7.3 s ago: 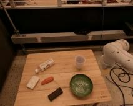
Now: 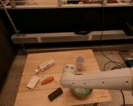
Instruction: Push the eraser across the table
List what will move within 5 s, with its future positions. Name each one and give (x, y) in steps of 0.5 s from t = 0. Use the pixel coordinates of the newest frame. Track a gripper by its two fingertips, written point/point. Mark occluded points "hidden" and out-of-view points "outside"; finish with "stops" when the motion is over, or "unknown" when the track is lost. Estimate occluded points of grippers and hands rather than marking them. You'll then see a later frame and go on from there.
robot's right gripper: (71, 86)/(66, 82) (71, 90)/(60, 81) (65, 91)/(55, 84) (61, 91)/(59, 90) (58, 95)/(57, 95) (59, 99)/(58, 98) (59, 99)/(58, 99) (59, 99)/(58, 98) (59, 96)/(58, 95) (60, 93)/(60, 93) (62, 89)/(61, 88)

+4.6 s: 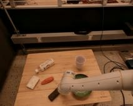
black eraser: (55, 94) (55, 94) (55, 94) (55, 94) (54, 94) (53, 93) (53, 93) (52, 92) (51, 92) (50, 92) (47, 92)
robot's right gripper: (61, 92)/(60, 92) (62, 88)/(61, 88) (60, 92)/(60, 92) (59, 95)/(58, 95) (58, 96)/(57, 96) (57, 96)/(56, 95) (55, 93)/(54, 93) (55, 92)/(54, 92) (54, 91)/(53, 91) (53, 91)/(52, 91) (50, 91)/(49, 90)

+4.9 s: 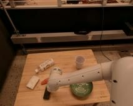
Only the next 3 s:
black eraser: (48, 92) (44, 92) (40, 93) (37, 94) (34, 95) (32, 96) (30, 96)
robot's right gripper: (51, 91)/(50, 91) (47, 90)/(46, 90) (43, 91)/(43, 91) (40, 93)/(39, 93) (37, 95)/(36, 95) (35, 94)/(34, 95) (32, 94)/(31, 94)

